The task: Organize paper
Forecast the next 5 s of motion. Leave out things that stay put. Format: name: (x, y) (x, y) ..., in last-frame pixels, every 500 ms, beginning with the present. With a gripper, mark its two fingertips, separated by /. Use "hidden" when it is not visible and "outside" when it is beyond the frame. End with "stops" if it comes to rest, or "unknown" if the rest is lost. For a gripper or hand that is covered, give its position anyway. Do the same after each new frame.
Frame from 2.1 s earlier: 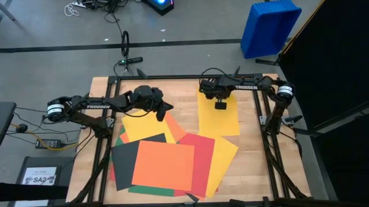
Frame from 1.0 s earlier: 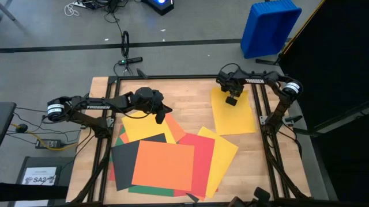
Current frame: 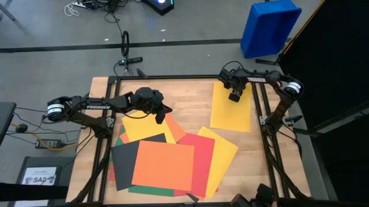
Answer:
robot's left gripper: (173, 110)/(173, 110) (173, 110)/(173, 110) (173, 114)/(173, 114) (173, 114)/(173, 114) (173, 114)/(173, 114) (173, 113)/(173, 113) (173, 113)/(173, 113) (173, 113)/(173, 113) (173, 113)/(173, 113) (177, 118)/(177, 118) (180, 115)/(180, 115)
robot's right gripper: (240, 90)/(243, 85) (236, 87)/(240, 81) (221, 104)/(221, 103) (225, 113)/(225, 113) (228, 114)/(228, 114) (231, 112)/(231, 112) (230, 110)/(230, 110) (232, 111)/(232, 111) (231, 109)/(231, 109) (229, 110)/(229, 110) (225, 110)/(225, 110)

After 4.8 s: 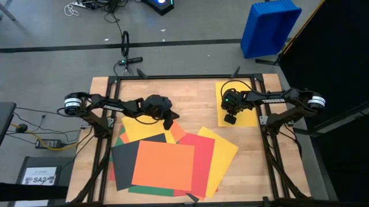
robot's left gripper: (180, 116)/(180, 116) (179, 113)/(179, 113) (159, 99)/(159, 99) (157, 99)/(157, 99) (158, 101)/(158, 101) (161, 104)/(161, 104) stops
robot's right gripper: (228, 110)/(228, 110) (221, 106)/(221, 106) (225, 98)/(225, 98) (234, 100)/(234, 100) (235, 103)/(235, 103) (233, 102)/(233, 102) (233, 101)/(233, 101) (231, 97)/(231, 97) (219, 96)/(219, 96) (215, 97)/(215, 97) (218, 97)/(218, 97)

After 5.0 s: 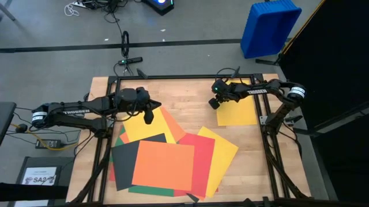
robot's left gripper: (161, 104)/(161, 104) (161, 104)/(161, 104) (161, 104)/(161, 104) (162, 106)/(162, 106) (163, 105)/(163, 105) (165, 102)/(165, 102) (165, 100)/(165, 100) (166, 99)/(166, 99) (163, 109)/(163, 109) (166, 118)/(166, 118) (166, 122)/(167, 125)
robot's right gripper: (218, 97)/(218, 97) (222, 96)/(222, 96) (220, 91)/(220, 91) (218, 91)/(218, 91) (215, 93)/(216, 93) (201, 106)/(201, 106) (196, 106)/(196, 105) (184, 118)/(185, 114) (181, 124)/(182, 120) (182, 124)/(182, 119) (184, 128)/(184, 123)

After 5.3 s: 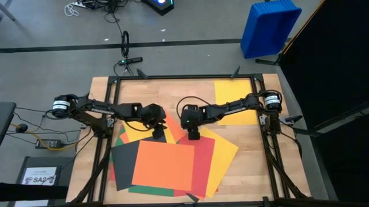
robot's left gripper: (166, 123)/(167, 128) (167, 127)/(167, 132) (172, 137)/(172, 142) (175, 144)/(174, 150) (180, 150)/(179, 155) (179, 151)/(178, 156) (179, 151)/(178, 157) (170, 149)/(170, 154) (171, 149)/(171, 154) (182, 149)/(181, 155) (186, 154)/(185, 160)
robot's right gripper: (187, 127)/(187, 122) (199, 136)/(200, 133) (208, 148)/(208, 146) (217, 154)/(221, 151) (226, 155)/(232, 152) (228, 155)/(234, 153) (228, 154)/(233, 152) (227, 155)/(233, 152) (228, 154)/(234, 152) (236, 151)/(243, 149) (235, 152)/(242, 151)

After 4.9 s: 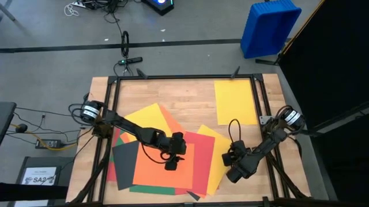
yellow paper sheet: (206, 159) (203, 160) (203, 160) (201, 160) (198, 160) (194, 161) stops
robot's left gripper: (186, 153)/(184, 159) (185, 155)/(184, 161) (185, 155)/(184, 161) (186, 155)/(185, 161) (187, 154)/(186, 160) (183, 148)/(182, 154) (169, 123)/(169, 129) (154, 113)/(156, 118) (155, 117)/(157, 122) (149, 102)/(151, 106) (148, 101)/(151, 106)
robot's right gripper: (235, 153)/(242, 151) (231, 151)/(237, 150) (227, 151)/(233, 150) (220, 151)/(226, 150) (214, 150)/(219, 149) (213, 146)/(218, 143) (200, 136)/(204, 133) (190, 126)/(194, 122) (184, 124)/(187, 120) (174, 111)/(177, 107) (173, 105)/(175, 100)

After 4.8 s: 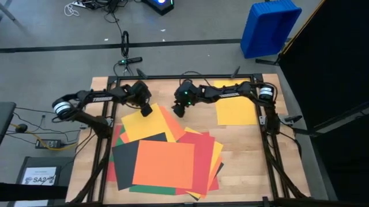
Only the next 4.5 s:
yellow paper sheet: (148, 130) (149, 130) (150, 127) (152, 119) (151, 118) (151, 118) (151, 118) (154, 116) stops
robot's left gripper: (147, 101)/(150, 106) (148, 101)/(152, 106) (150, 102)/(154, 108) (146, 89)/(151, 95) (148, 92)/(152, 98) (144, 98)/(148, 103) (148, 100)/(152, 104) (154, 93)/(158, 97) (155, 94)/(159, 98) (136, 104)/(140, 109)
robot's right gripper: (172, 107)/(175, 103) (173, 104)/(175, 100) (173, 105)/(175, 100) (173, 104)/(175, 99) (175, 114)/(176, 108) (176, 126)/(175, 119) (175, 122)/(175, 115) (174, 116)/(176, 109) (175, 112)/(177, 107) (177, 116)/(178, 110)

